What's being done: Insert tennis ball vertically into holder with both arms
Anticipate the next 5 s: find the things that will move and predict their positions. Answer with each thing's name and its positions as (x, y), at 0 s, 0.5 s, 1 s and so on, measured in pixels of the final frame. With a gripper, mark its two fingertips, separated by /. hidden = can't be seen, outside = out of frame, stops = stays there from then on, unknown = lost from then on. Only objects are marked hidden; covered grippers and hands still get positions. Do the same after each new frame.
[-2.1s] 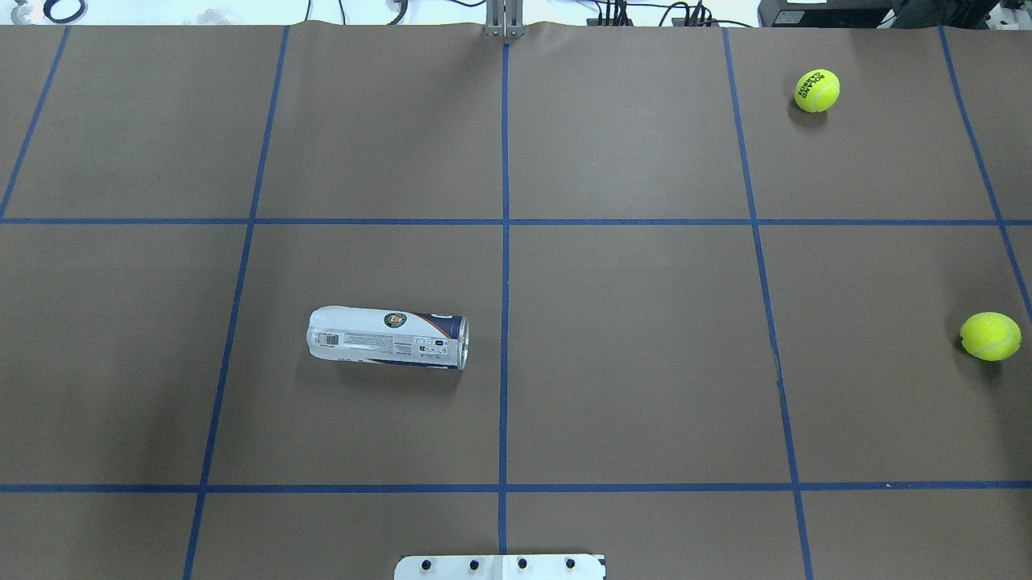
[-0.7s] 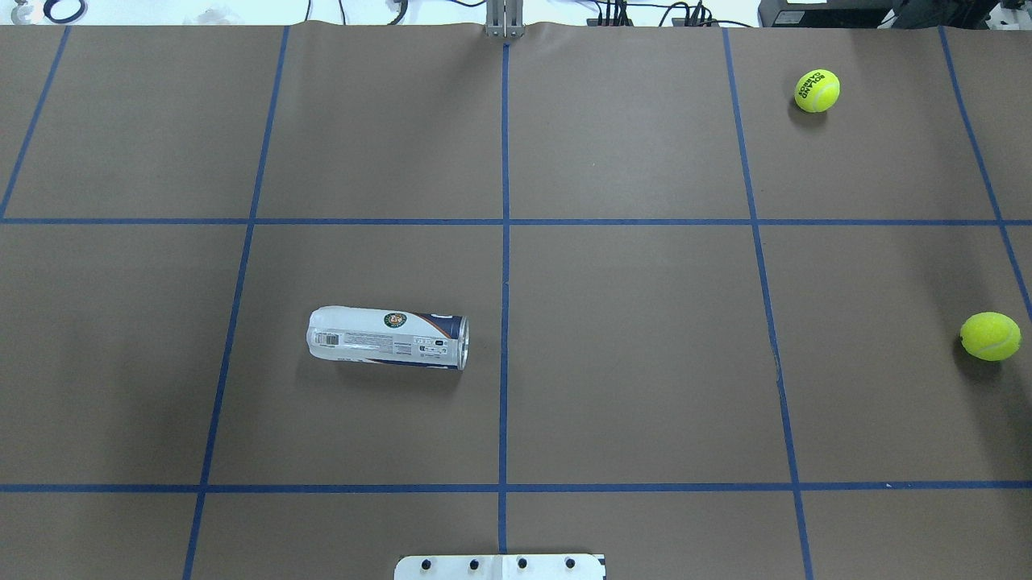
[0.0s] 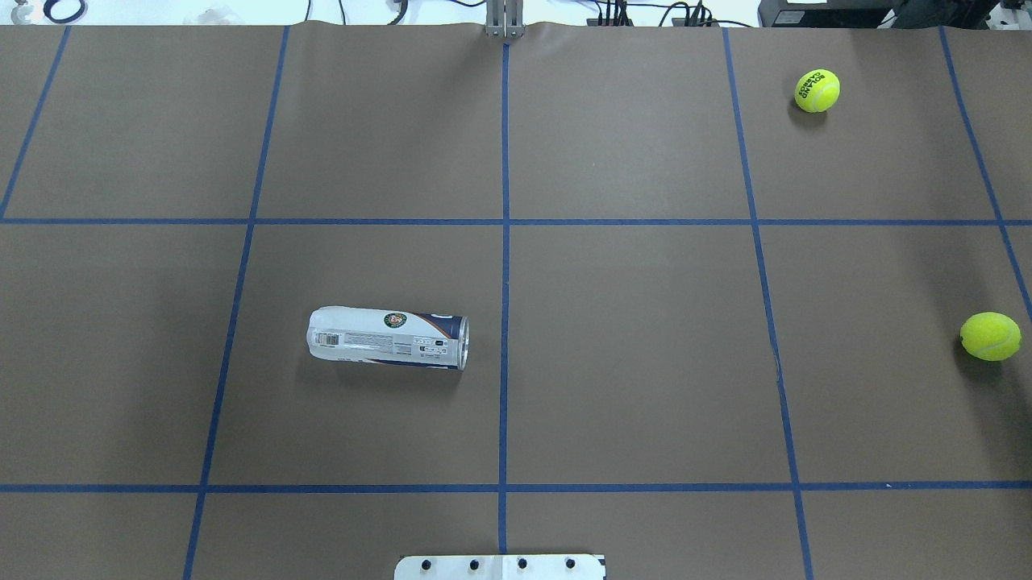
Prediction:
robot's left gripper: outside (51, 63)/(92, 109) (253, 96)/(281, 146) (366, 181)/(385, 238) (408, 236)/(410, 302) (434, 279)/(429, 345) (457, 290)/(453, 354) (454, 295)/(451, 357) (453, 303)/(450, 364) (459, 307)/(456, 367) (461, 308)/(457, 367)

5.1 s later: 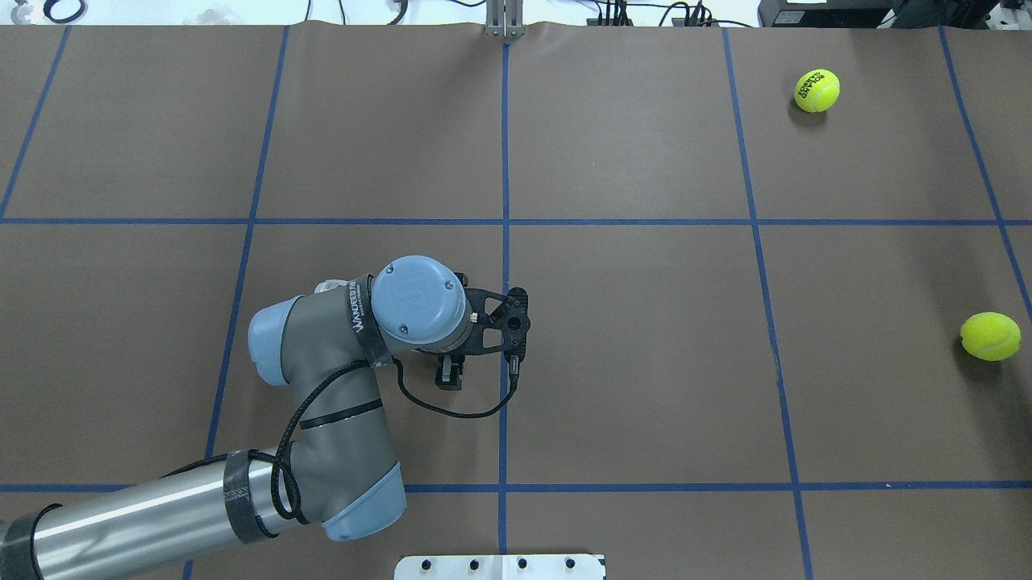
white tennis ball can: (392, 319) (392, 319) (392, 317) hidden hidden (464, 214) (519, 185) (536, 149) (511, 117) (491, 155) (488, 180)
robot's left gripper: (461, 308)/(456, 367) (462, 308)/(453, 366) (462, 307)/(451, 360) (476, 302)/(466, 352) (505, 250)/(500, 304) (525, 174)/(528, 233) (564, 131)/(580, 191) (544, 54)/(578, 108) (492, 38)/(535, 81) (474, 102)/(514, 139) (469, 131)/(506, 168)

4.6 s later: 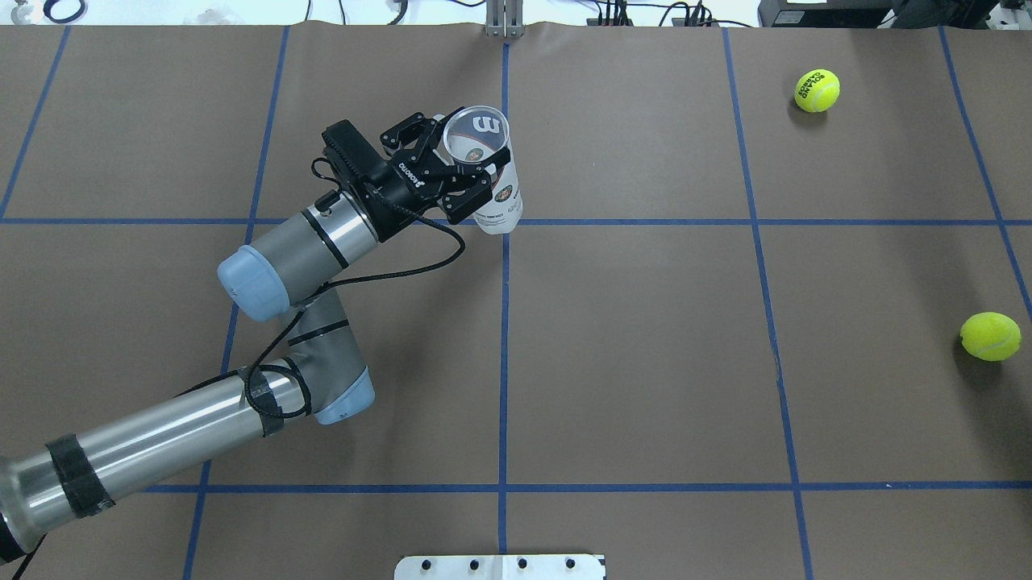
white tennis ball can: (487, 169) (488, 185) (492, 189) (495, 191) (496, 195) (497, 199) stops
yellow tennis ball: (990, 335) (990, 335) (990, 335) (990, 335) (990, 335) (990, 335) (988, 335) (986, 332) (982, 317) (953, 268) (893, 195)
robot's left gripper: (469, 115)/(507, 152) (473, 134)/(510, 172) (479, 137)/(516, 176) (482, 137)/(520, 177) (482, 137)/(521, 177) (482, 138)/(521, 178) (480, 138)/(519, 179) (478, 141)/(517, 183) (470, 148)/(512, 194) (479, 169)/(519, 215) (482, 174)/(522, 221)
robot's right gripper: outside outside (1017, 224)/outside (998, 283)/outside (983, 317)/outside (975, 331)/outside (960, 342)/(1019, 342) (958, 343)/(1001, 342) (950, 332)/(991, 331) (941, 284)/(981, 287) (853, 187)/(897, 195)

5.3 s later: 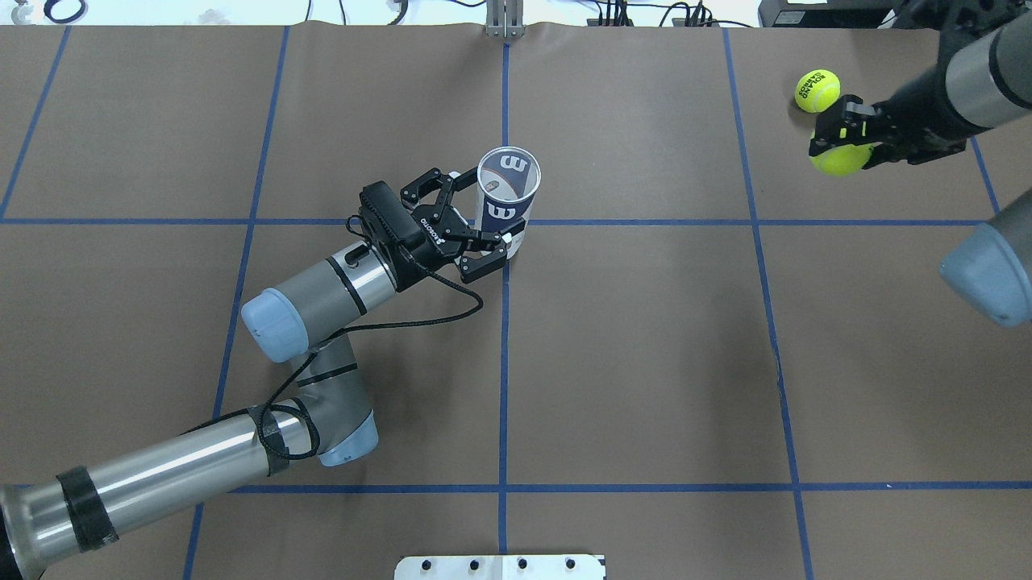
yellow tennis ball: (842, 148) (743, 127) (637, 134) (584, 136) (532, 137) (490, 141) (490, 154) (490, 163) stops
robot's left gripper: (482, 172)/(522, 219) (476, 160)/(517, 205) stops
robot's right gripper: (786, 140)/(833, 152) (708, 124)/(756, 142) (605, 129)/(657, 151) (517, 148)/(571, 170) (464, 134)/(517, 154) (465, 135)/(517, 153) (467, 148)/(518, 165) (455, 142)/(527, 166) (454, 140)/(526, 165) (487, 113)/(560, 135) (653, 53)/(723, 62)

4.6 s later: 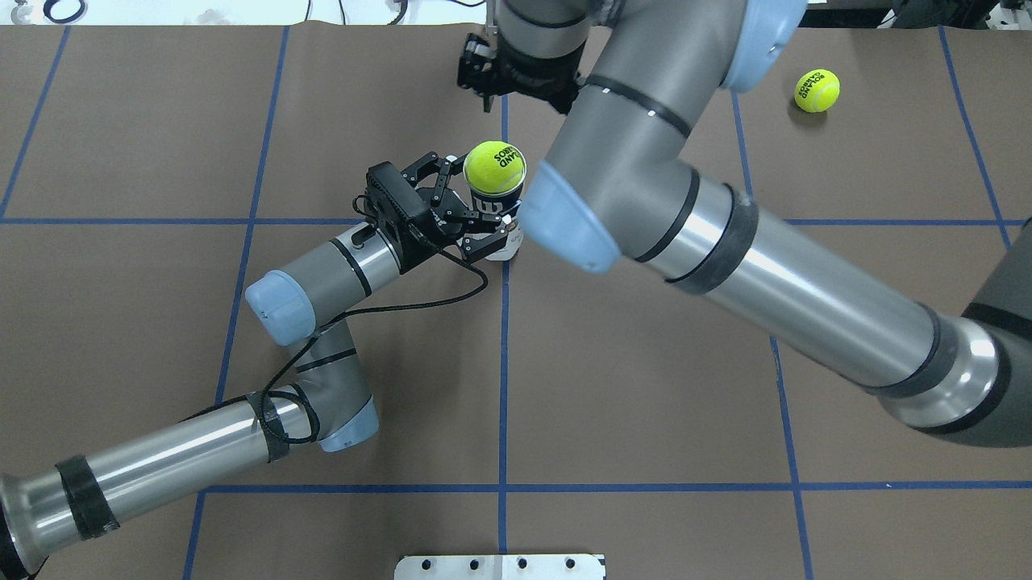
yellow tennis ball: (816, 90) hidden hidden (816, 90) (816, 90) (816, 90) (816, 91) (816, 90) (798, 60) (763, 35) (695, 42)
robot's right gripper: (524, 91)/(597, 110) (704, 46)/(773, 50) (800, 47)/(857, 44) (814, 79)/(865, 73) (795, 102)/(846, 95) (792, 102)/(843, 94) (786, 97)/(838, 87) (793, 102)/(830, 95) (774, 66)/(812, 63) (739, 39)/(780, 42) (675, 26)/(718, 34)

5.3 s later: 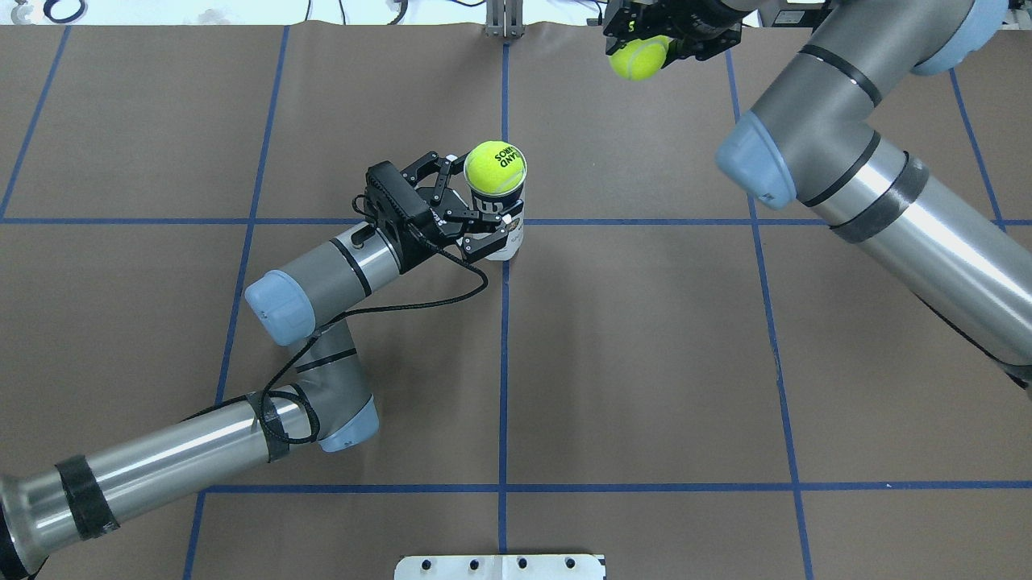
yellow tennis ball: (495, 168) (495, 168) (495, 169) hidden hidden hidden hidden (500, 232) stops
yellow tennis ball: (639, 55) (548, 98) (503, 137) (498, 157) (496, 163) (497, 179) (498, 198) stops
robot's left gripper: (479, 158)/(520, 203) (480, 158)/(522, 204) (480, 158)/(522, 204) (480, 159)/(522, 204) (481, 160)/(522, 205) (481, 160)/(522, 206) (480, 160)/(522, 205) (480, 144)/(523, 190) (466, 101)/(509, 150) (412, 69)/(453, 120) (305, 22)/(345, 71)
robot's right gripper: (606, 52)/(652, 64) (506, 90)/(562, 102) (471, 137)/(527, 145) (473, 158)/(526, 164) (469, 159)/(521, 165) (459, 157)/(525, 165) (454, 155)/(528, 164) (478, 125)/(553, 135) (626, 71)/(698, 76) (846, 69)/(912, 62) outside

